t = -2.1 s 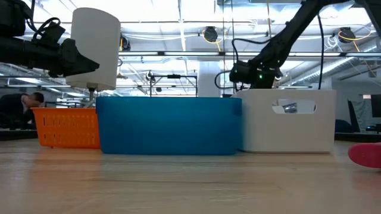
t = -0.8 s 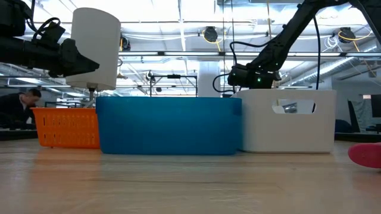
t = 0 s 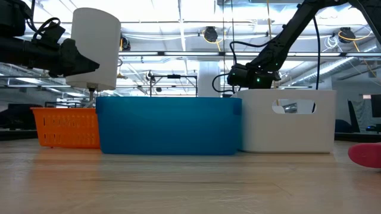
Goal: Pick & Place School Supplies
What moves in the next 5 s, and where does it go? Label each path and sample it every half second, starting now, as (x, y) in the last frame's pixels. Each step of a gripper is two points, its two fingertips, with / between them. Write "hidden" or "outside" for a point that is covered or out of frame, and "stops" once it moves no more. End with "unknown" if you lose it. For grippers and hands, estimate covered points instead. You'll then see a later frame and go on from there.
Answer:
robot's right gripper: (248, 136)/(255, 135) (245, 130)/(251, 129) (234, 127)/(241, 126) (235, 128)/(242, 127) (229, 126)/(238, 125) (232, 137)/(241, 136) (235, 137)/(240, 136) (233, 122)/(237, 122) (241, 100)/(244, 100) (259, 91)/(262, 94) (259, 69)/(260, 74)

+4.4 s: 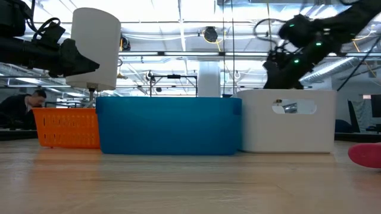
yellow crayon box: hidden hidden (268, 62) (289, 44) (282, 53) (284, 80) (286, 106) hidden hidden hidden hidden
robot's right gripper: (259, 96)/(262, 97) (259, 71)/(260, 76) (264, 57)/(262, 64) (288, 39)/(281, 48) (278, 47)/(273, 56) (252, 85)/(252, 90) (256, 111)/(257, 115) (259, 116)/(261, 119) (262, 121)/(264, 123) (262, 120)/(264, 123) (251, 108)/(254, 114)

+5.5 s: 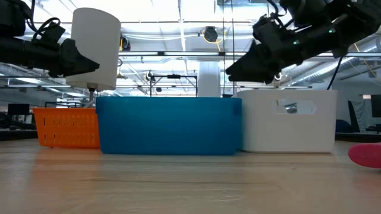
white plastic bin: (284, 121) (284, 121) (273, 99) (273, 92) (286, 108) (296, 121) (296, 121) (296, 121) (285, 121) (277, 121) (277, 121)
blue plastic bin: (169, 125) (169, 125) (169, 125) (169, 125) (169, 125) (169, 125) (169, 125) (169, 125) (163, 125) (158, 125) (158, 125)
orange plastic basket: (76, 128) (76, 128) (76, 128) (76, 128) (76, 128) (76, 128) (76, 128) (76, 128) (72, 127) (68, 127) (68, 127)
robot's right gripper: (227, 73)/(230, 79) (245, 109)/(253, 107) (247, 132)/(253, 130) (246, 132)/(252, 130) (243, 126)/(248, 125) (245, 100)/(250, 102) (325, 114)/(333, 119) (324, 139)/(326, 143) (297, 120)/(297, 125) (276, 117)/(279, 116) (266, 126)/(272, 125)

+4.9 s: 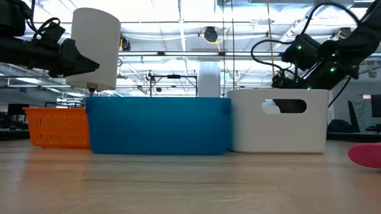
yellow and green box: hidden hidden hidden hidden hidden hidden hidden hidden hidden (246, 88) (266, 97)
robot's right gripper: (268, 126)/(273, 125) (267, 139)/(275, 135) (273, 128)/(279, 124) (267, 127)/(270, 127) (271, 139)/(273, 138) (272, 140)/(274, 139) (260, 125)/(263, 125) (251, 105)/(252, 106) (247, 92)/(246, 95) (250, 87)/(248, 91) (268, 94)/(263, 102)

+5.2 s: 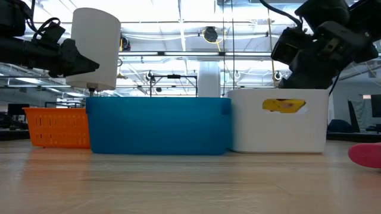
yellow and green box: (279, 103) (282, 107) (285, 109) hidden hidden hidden hidden hidden hidden hidden hidden
red-handled pliers: hidden hidden hidden hidden hidden hidden hidden hidden hidden (360, 82) (320, 57)
robot's right gripper: (277, 99)/(271, 108) (286, 103)/(279, 112) (285, 98)/(276, 111) (299, 30)/(279, 59) outside outside outside outside outside (361, 77)/(360, 79) (290, 24)/(289, 26)

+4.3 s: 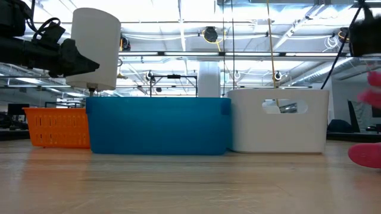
red-handled pliers: (376, 92) (336, 67) (296, 42) (254, 33) (223, 39) (218, 37) (218, 36) (216, 35) (201, 25) (176, 50) (165, 91)
robot's left gripper: (96, 70)/(100, 67) (96, 70)/(100, 67) (97, 69)/(101, 61) (114, 39)/(111, 29) (177, 31)/(180, 26) (215, 27)/(222, 25) (212, 30)/(220, 28) (215, 28)/(219, 28) (197, 15)/(200, 15) (174, 38)/(175, 36) (166, 89)/(167, 87)
robot's right gripper: outside (314, 34)/(312, 36) (277, 8)/(276, 11) (257, 18)/(256, 20) (218, 35)/(219, 36) (221, 29)/(222, 30) (219, 25)/(220, 27) (219, 25)/(221, 27) (221, 30)/(224, 34) (256, 7)/(256, 17) (267, 12)/(266, 22)

